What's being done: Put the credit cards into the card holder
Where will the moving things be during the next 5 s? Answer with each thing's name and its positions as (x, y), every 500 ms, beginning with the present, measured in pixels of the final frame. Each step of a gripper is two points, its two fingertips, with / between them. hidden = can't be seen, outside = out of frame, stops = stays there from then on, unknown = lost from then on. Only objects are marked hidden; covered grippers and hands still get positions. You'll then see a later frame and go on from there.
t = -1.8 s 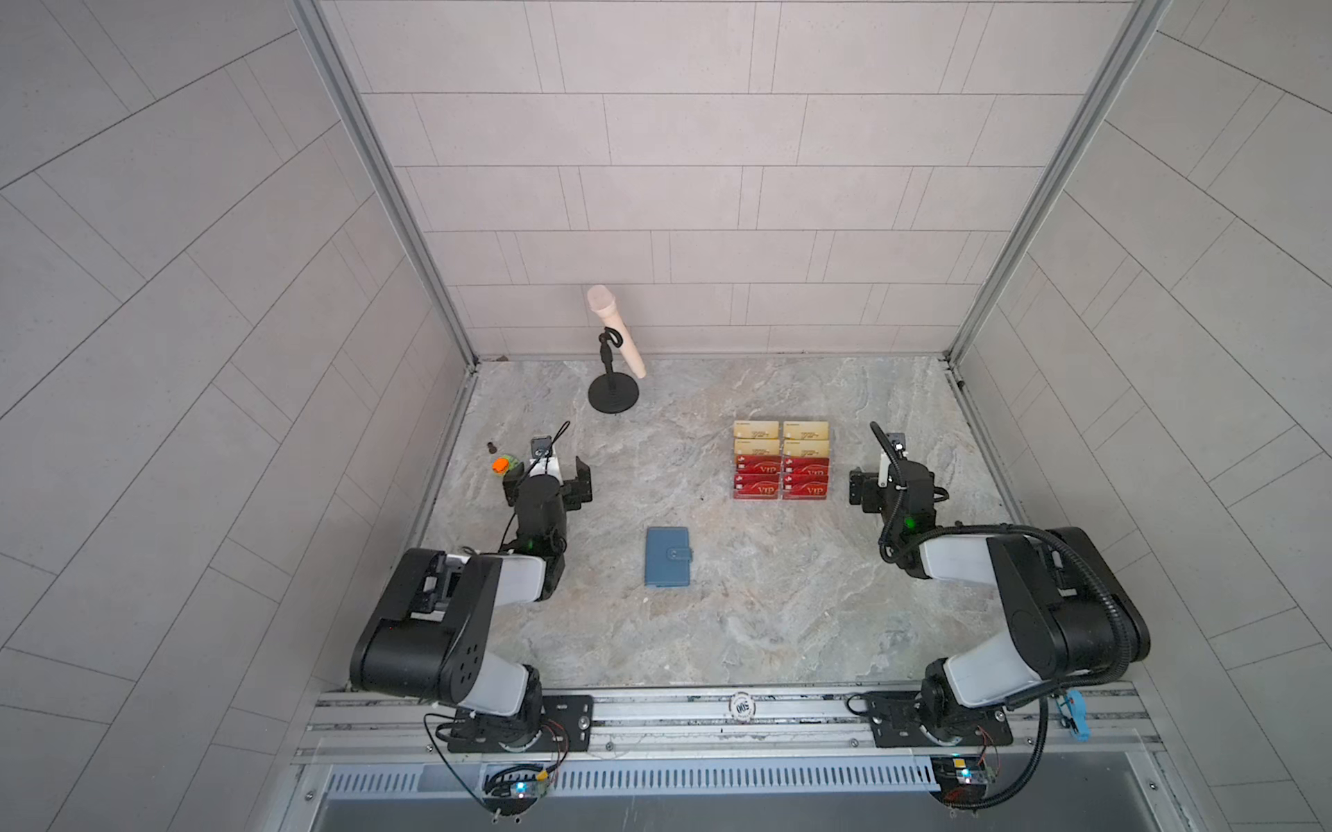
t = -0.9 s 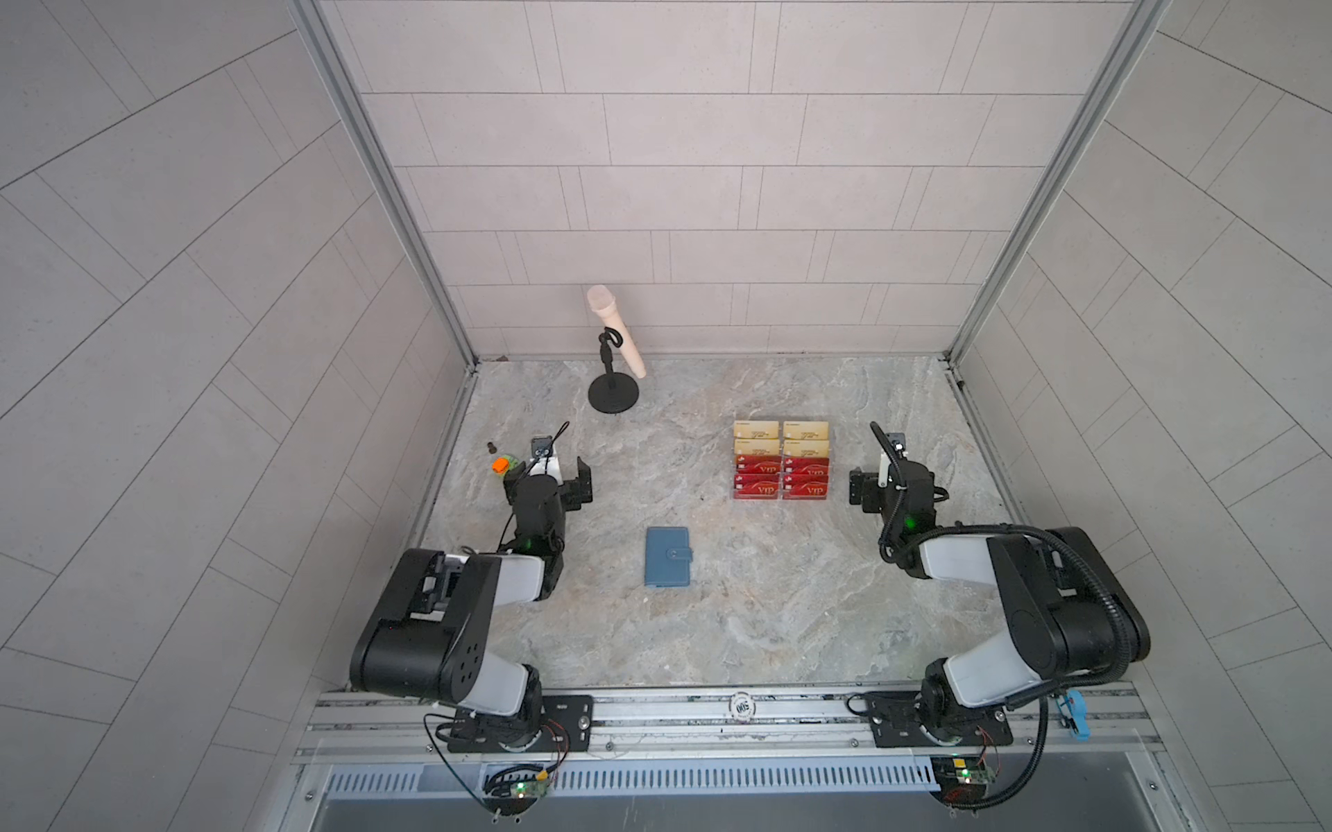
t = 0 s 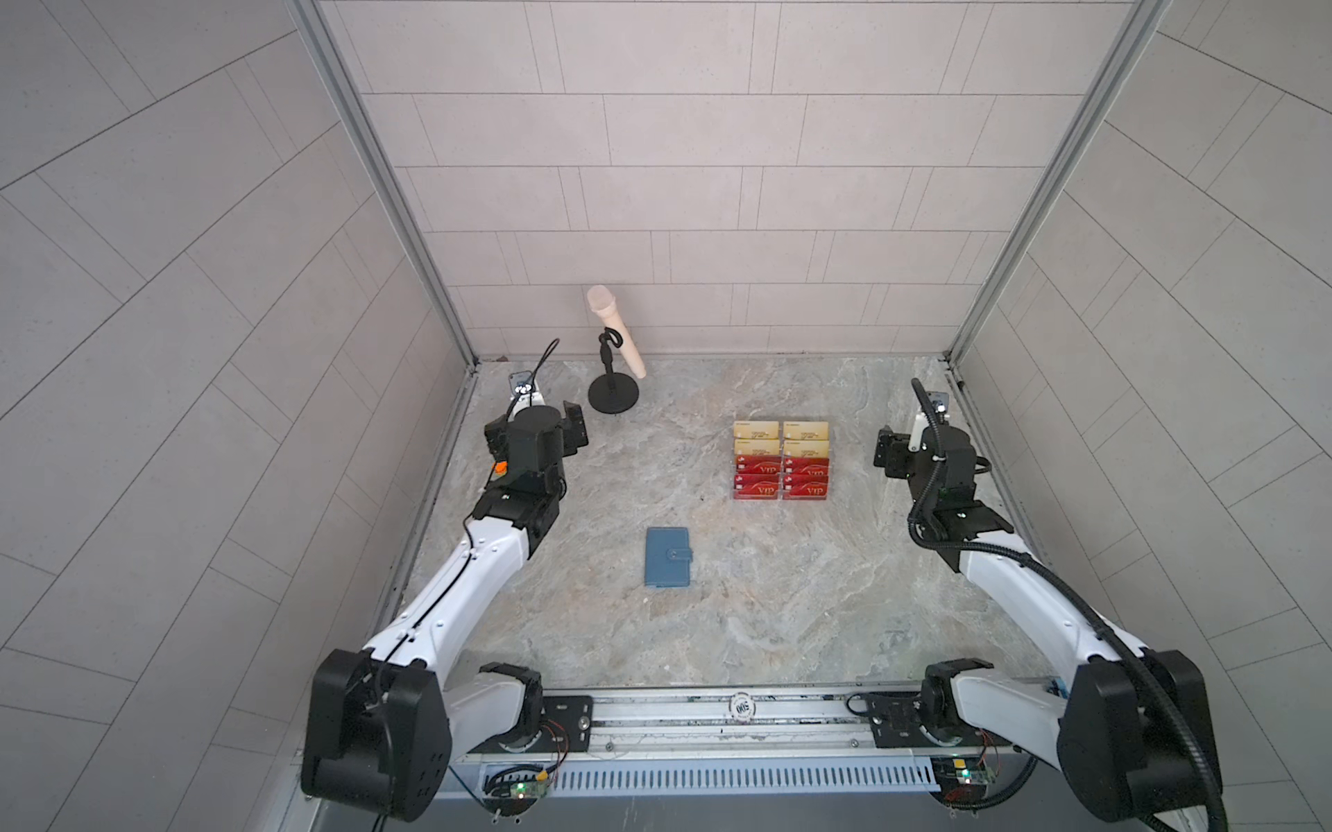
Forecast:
blue card holder: (666, 555) (666, 555) (666, 555) (666, 555) (666, 555) (678, 555) (696, 555) (716, 554) (725, 553) stops
left gripper: (499, 428)/(574, 414) (580, 487)/(620, 480) (615, 524)/(641, 514) (624, 539)/(645, 531) (626, 544)/(642, 534) (634, 551)/(649, 542) (659, 556)/(671, 546) (694, 553)/(703, 544) (720, 549)/(727, 541) stops
right gripper: (882, 441)/(957, 445) (778, 489)/(829, 478) (706, 549)/(731, 522) (677, 557)/(696, 532) (662, 563)/(679, 538) (675, 565)/(685, 548) (697, 566)/(704, 554) (722, 564)/(727, 555) (735, 561)/(739, 553) stops

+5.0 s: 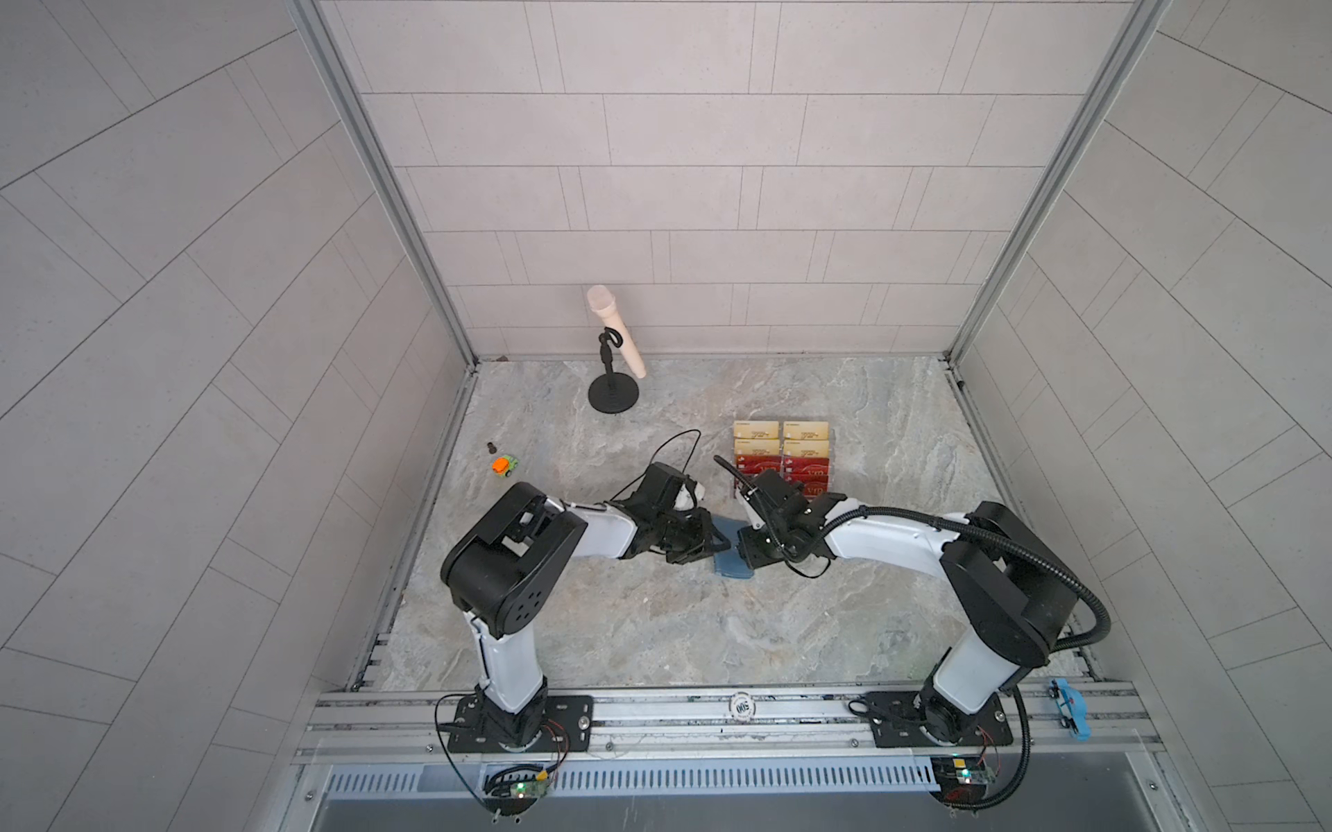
blue card holder: (733, 547) (734, 543) (732, 539) (734, 535) (736, 531) (735, 530) (741, 527) stops
left gripper: (728, 547)/(733, 541) (731, 543)/(734, 538) (730, 538)/(733, 534) (728, 535)/(733, 531) (730, 531)/(734, 527) (729, 529)/(733, 525) (735, 527)/(739, 522) (747, 526)/(751, 522) stops
right gripper: (743, 555)/(745, 547) (746, 554)/(748, 546) (747, 553)/(749, 543) (738, 537)/(742, 525) (738, 536)/(741, 524) (737, 540)/(739, 527) (740, 542)/(742, 530) (766, 538)/(766, 525) stops

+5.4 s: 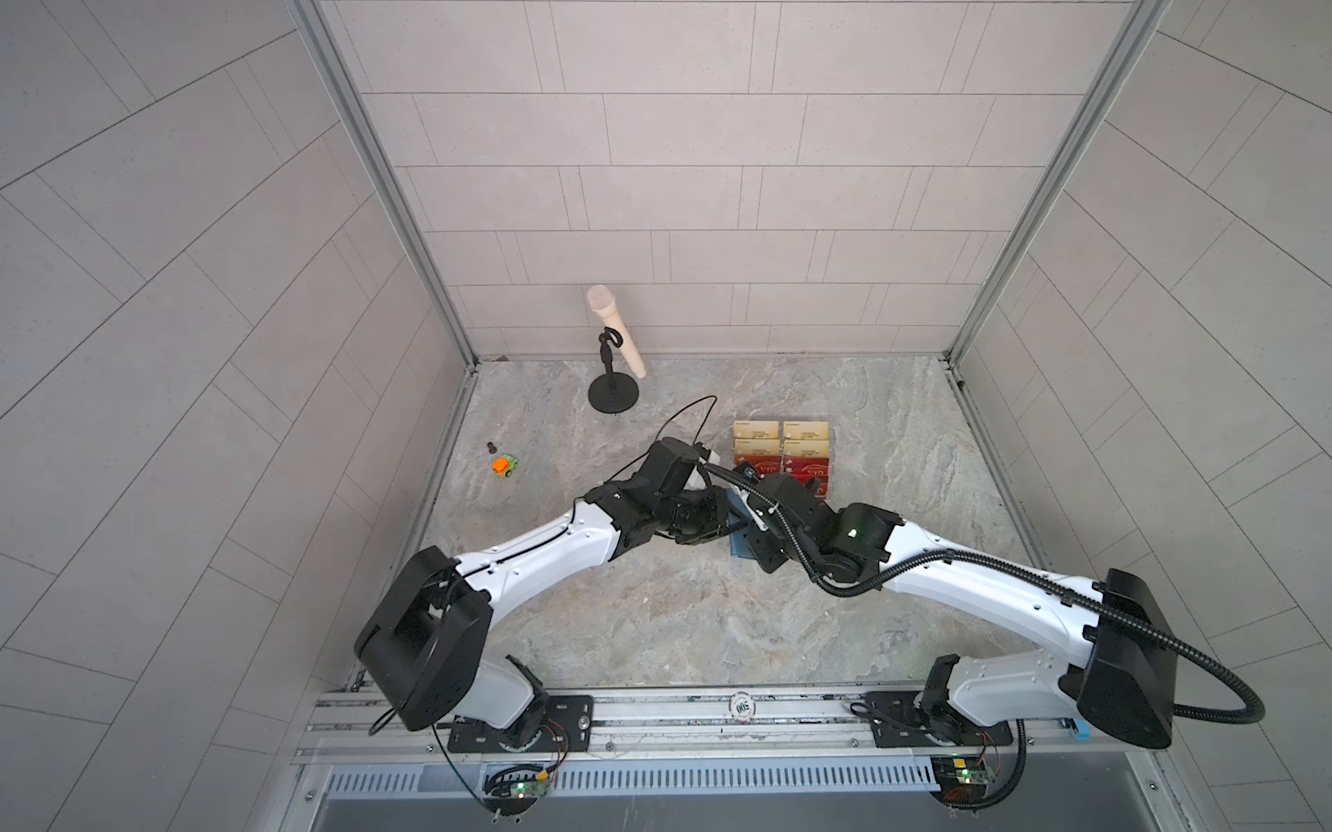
right gripper: (749, 543)/(749, 530) (780, 532)/(780, 520) (763, 512)/(770, 515) (758, 495)/(769, 512) (779, 494)/(788, 511) (783, 497)/(791, 510) (785, 502)/(791, 512) stops

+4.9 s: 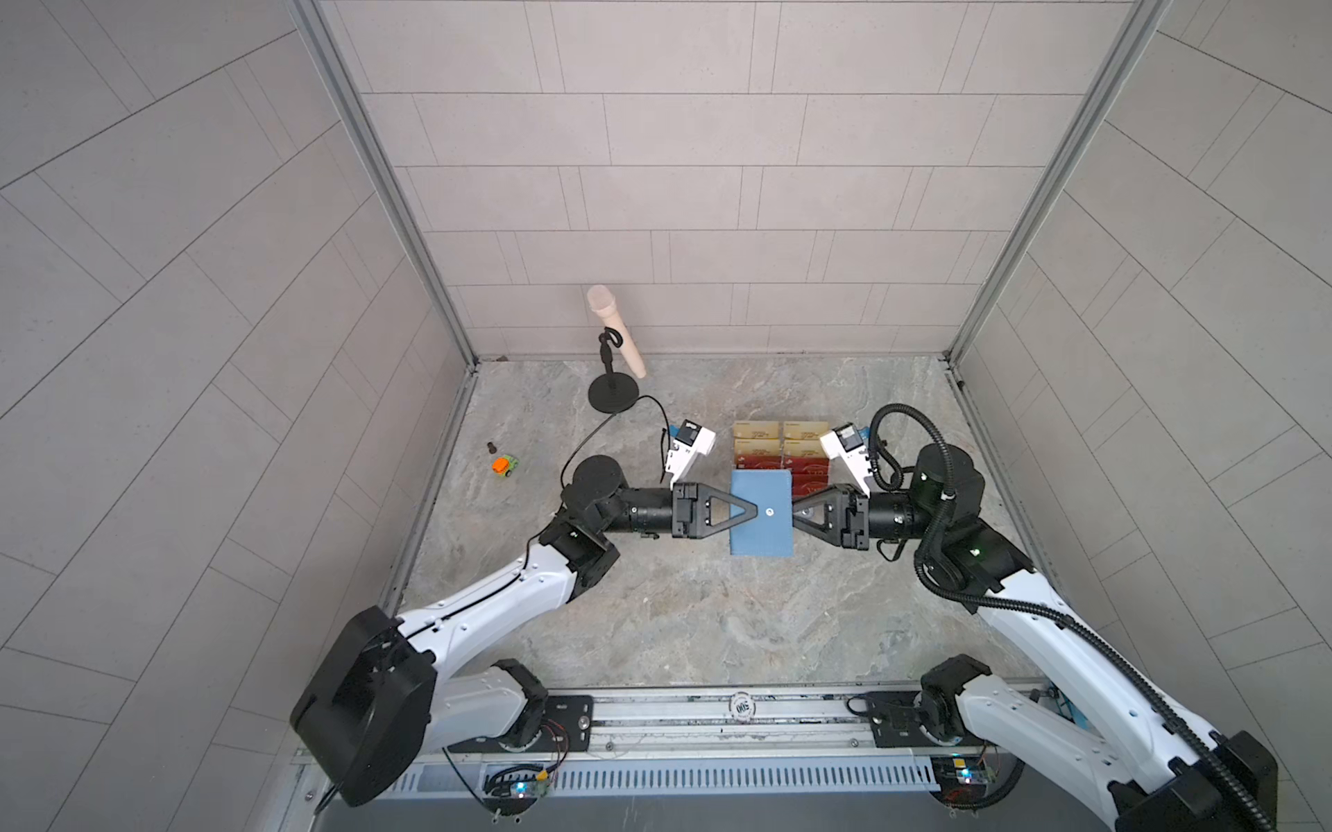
blue card holder: (762, 512) (762, 510) (757, 504) (756, 489) hidden (749, 503) (745, 503) (738, 506) (733, 508) stops
left gripper: (756, 514)/(758, 510) (758, 512)/(760, 508) (749, 507)/(759, 492) (736, 498)/(747, 477) (775, 518)/(791, 498) (787, 511)/(798, 500) (774, 503)/(780, 496) (745, 500)/(749, 494) (725, 503)/(729, 496) (715, 505)/(719, 499) (705, 507)/(710, 501)
right gripper: (791, 508)/(793, 514) (791, 508)/(793, 514) (785, 503)/(787, 508) (778, 493)/(780, 497) (765, 502)/(768, 506) (764, 504)/(766, 508) (761, 505)/(763, 510) stops

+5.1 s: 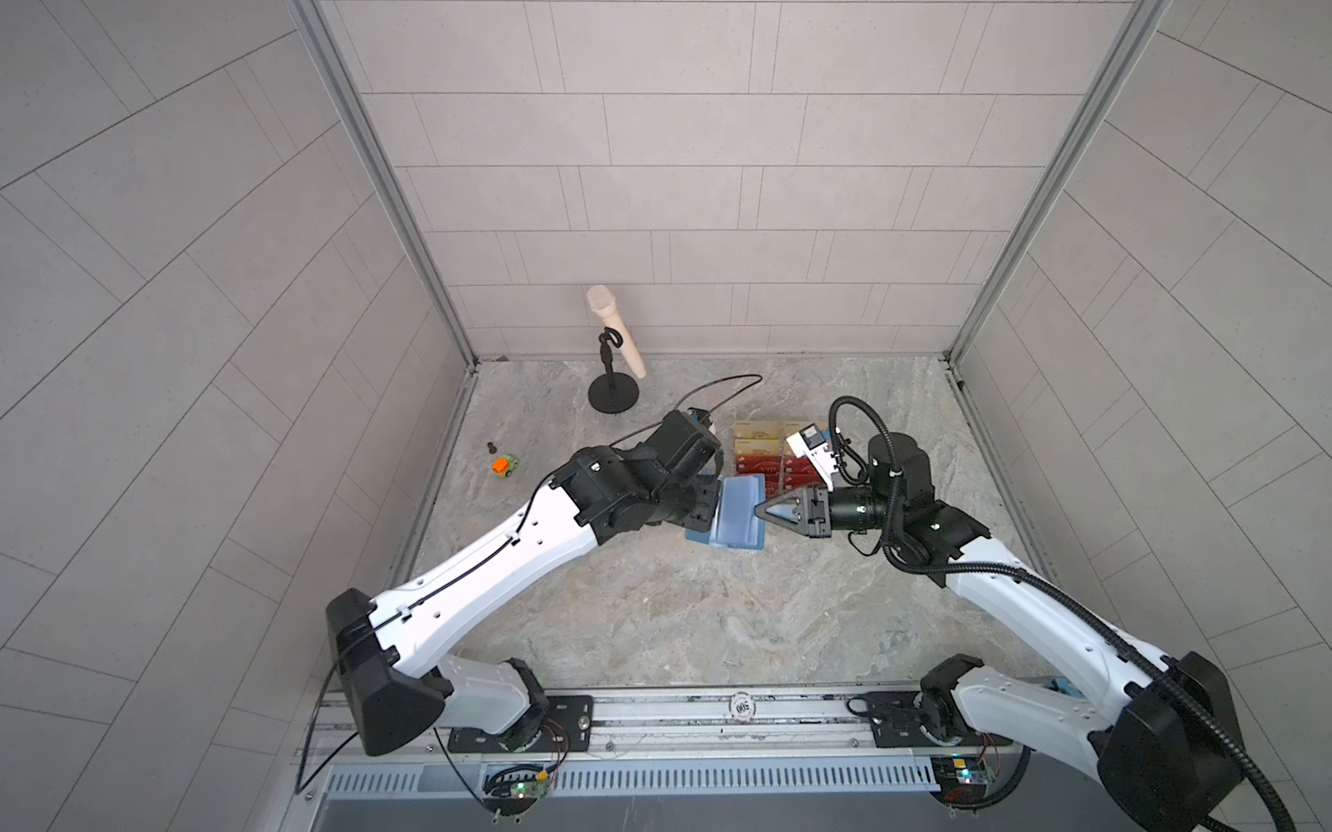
blue card holder: (726, 510) (724, 510) (724, 539) (725, 561) (725, 568) (719, 569) (713, 570) stops
left gripper: (703, 508)/(708, 501) (701, 518)/(706, 512) (707, 545)/(711, 539) (709, 565)/(713, 559) (702, 571)/(707, 562) (696, 564)/(701, 555) (690, 557)/(696, 548) (687, 572)/(693, 565) (685, 572)/(691, 566) (683, 568)/(689, 562) (676, 578)/(683, 572)
right gripper: (753, 508)/(756, 512) (751, 510)/(753, 516) (753, 520)/(757, 528) (739, 538)/(744, 545) (718, 553)/(722, 559) (710, 552)/(714, 558) (701, 551)/(705, 558) (714, 545)/(718, 551) (724, 550)/(728, 557) stops

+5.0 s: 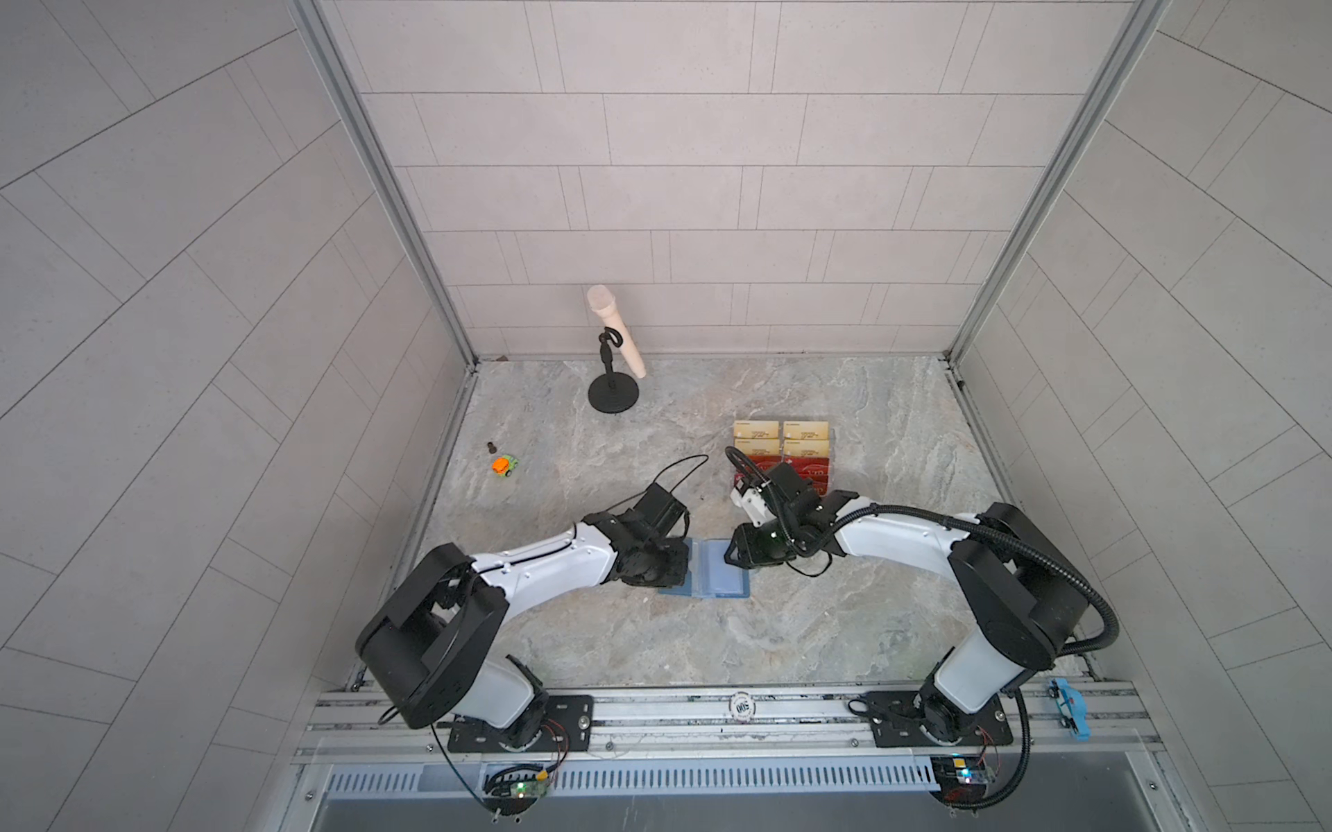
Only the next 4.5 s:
right gripper: (724, 557)/(728, 564) (724, 557)/(728, 564) (720, 557)/(724, 564) (718, 555)/(722, 562) (718, 557)/(722, 564) (711, 556)/(715, 563) (703, 554)/(707, 560) (691, 545)/(695, 551) (701, 545)/(707, 553) (712, 553)/(718, 560)

